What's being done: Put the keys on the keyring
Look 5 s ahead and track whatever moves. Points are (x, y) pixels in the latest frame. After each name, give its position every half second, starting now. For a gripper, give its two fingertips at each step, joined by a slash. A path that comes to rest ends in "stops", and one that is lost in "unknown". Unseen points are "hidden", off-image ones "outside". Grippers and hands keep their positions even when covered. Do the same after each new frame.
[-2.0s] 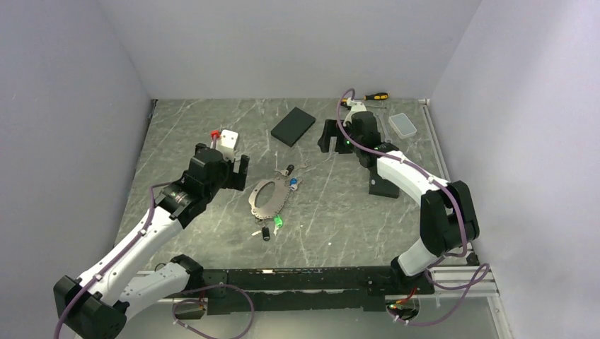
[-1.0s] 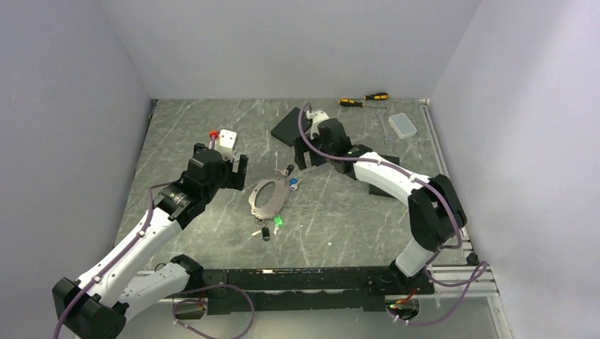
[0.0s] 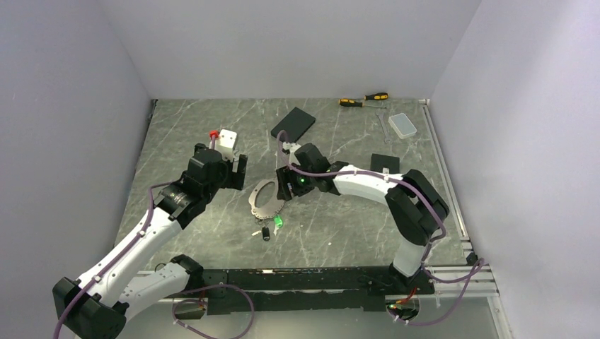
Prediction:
large metal keyring with tagged keys: (270, 199) (270, 199) (270, 199) (268, 199) (269, 198) (275, 194) (282, 189) (282, 180) (283, 175) stops
robot's left gripper: (214, 163)/(241, 170) (214, 163)/(241, 170) (215, 163)/(241, 171) (215, 164)/(241, 171) (217, 164)/(242, 171) (237, 165)/(259, 176) (261, 175)/(277, 192) (271, 183)/(280, 196) (272, 186)/(277, 193) (264, 182)/(274, 199) (260, 189)/(267, 208)
robot's right gripper: (278, 197)/(291, 191) (279, 204)/(290, 199) (282, 204)/(285, 202) (285, 202)/(285, 202) (283, 193)/(283, 193) (281, 181)/(281, 181) (284, 171)/(284, 171) (285, 161)/(285, 161) (287, 161)/(287, 161) (289, 160)/(289, 160) (295, 156)/(295, 156)

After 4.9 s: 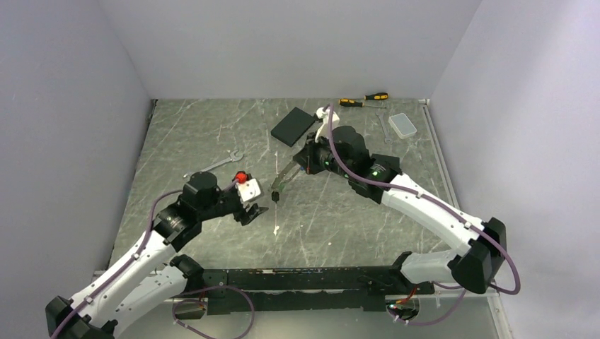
large metal keyring with tagged keys: (287, 173) (292, 174) (295, 173) (295, 174) (294, 175) (295, 173) (296, 170) (299, 171) (295, 186) stops
robot's left gripper: (260, 189)/(268, 208) (262, 185)/(268, 201) (262, 179)/(269, 197) (267, 168)/(277, 195) (284, 149)/(295, 174) (298, 154)/(304, 168) (302, 164)/(302, 164) (294, 171)/(294, 171) (287, 185)/(287, 185) (287, 192)/(287, 192) (286, 190)/(286, 190)
robot's right gripper: (295, 156)/(295, 156) (301, 158)/(301, 158) (304, 158)/(304, 158) (304, 159)/(304, 159) (302, 160)/(303, 160) (301, 161)/(301, 161) (298, 160)/(307, 157) (333, 138)/(343, 136) (315, 166)/(324, 165) (310, 174)/(316, 175) (313, 184)/(320, 182)

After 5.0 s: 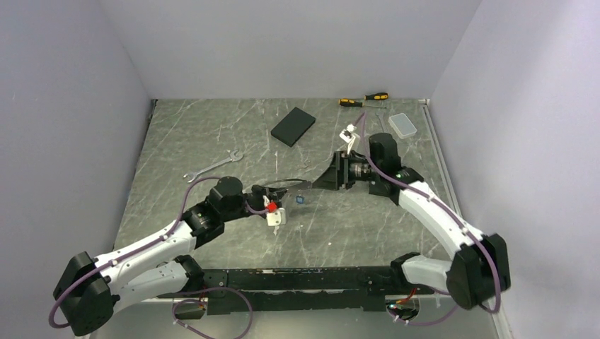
large metal keyring with tagged keys: (292, 186) (296, 183) (299, 181) (300, 180) (300, 182) (300, 181) (302, 179) stops
robot's right gripper: (312, 184)/(319, 182) (313, 185)/(317, 181) (312, 179)/(315, 176) (313, 178)/(314, 178) (317, 180)/(317, 180) (316, 176)/(321, 170) (323, 175)/(329, 170) (323, 175)/(327, 171) stops

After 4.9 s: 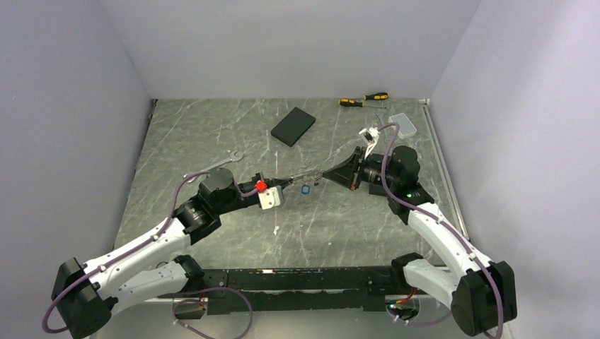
large metal keyring with tagged keys: (304, 175) (305, 175) (304, 176) (304, 175) (306, 171) (320, 170) (291, 190) (294, 187) (297, 190) (288, 196) (290, 190)
robot's left gripper: (292, 181)/(292, 181) (292, 181)/(292, 181) (293, 181)/(293, 181) (292, 181)/(292, 181) (294, 178)/(294, 178) (293, 165)/(298, 195) (287, 168)/(291, 187) (288, 175)/(289, 179) (288, 174)/(290, 180) (289, 173)/(289, 175) (288, 173)/(288, 173)
robot's right gripper: (323, 173)/(323, 173) (325, 175)/(325, 174) (324, 177)/(325, 174) (323, 174)/(323, 174) (325, 163)/(326, 163) (318, 146)/(318, 146) (301, 161)/(301, 161) (294, 170)/(294, 170) (291, 170)/(291, 170) stops

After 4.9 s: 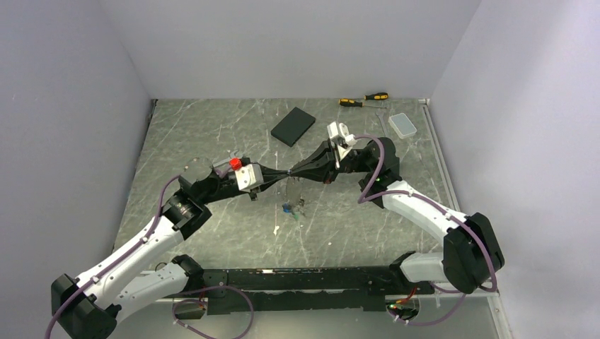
large metal keyring with tagged keys: (291, 190) (288, 191) (283, 189) (280, 203) (278, 206) (277, 197) stops
robot's left gripper: (288, 173)/(288, 173) (284, 177)/(284, 177) (278, 187)/(278, 187) (278, 190)/(278, 190) (278, 192)/(278, 192) (272, 185)/(272, 185) stops
robot's right gripper: (289, 173)/(289, 172) (288, 182)/(287, 172) (292, 184)/(293, 172) (287, 196)/(288, 185) (286, 197)/(287, 188) (286, 183)/(289, 175) (299, 140)/(308, 139) (299, 163)/(308, 163) (299, 163)/(307, 163) (303, 161)/(310, 161) (298, 160)/(300, 159)

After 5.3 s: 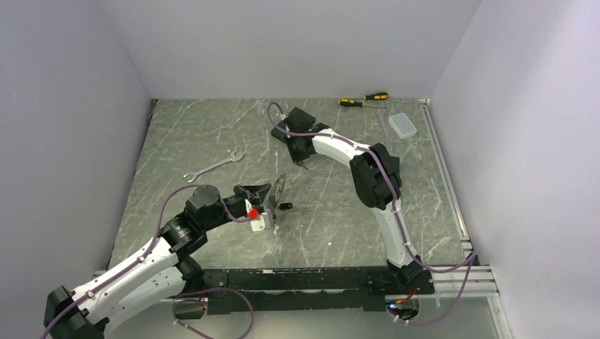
large metal keyring with tagged keys: (277, 194) (277, 194) (277, 195) (278, 196) (280, 199) (280, 203) (279, 207) (280, 209) (282, 211) (281, 214) (280, 215)
small metal key: (302, 166) (300, 180) (299, 189) (294, 188) (290, 185) (290, 189) (289, 191) (289, 192) (289, 194) (288, 198) (286, 201)
robot's left gripper: (270, 186)/(270, 186) (271, 186)/(271, 186) (271, 186)/(271, 186) (272, 187)/(272, 187) (274, 189)/(274, 189) (277, 195)/(277, 195) (278, 197)/(278, 197) (279, 198)/(279, 198) stops
robot's right gripper: (295, 162)/(295, 162) (297, 180)/(297, 180) (297, 190)/(297, 190) (292, 185)/(292, 185) (292, 181)/(292, 181) (294, 191)/(294, 191) (291, 190)/(291, 190) (291, 190)/(291, 190) (291, 192)/(291, 192) (289, 195)/(289, 195) (287, 202)/(287, 202)

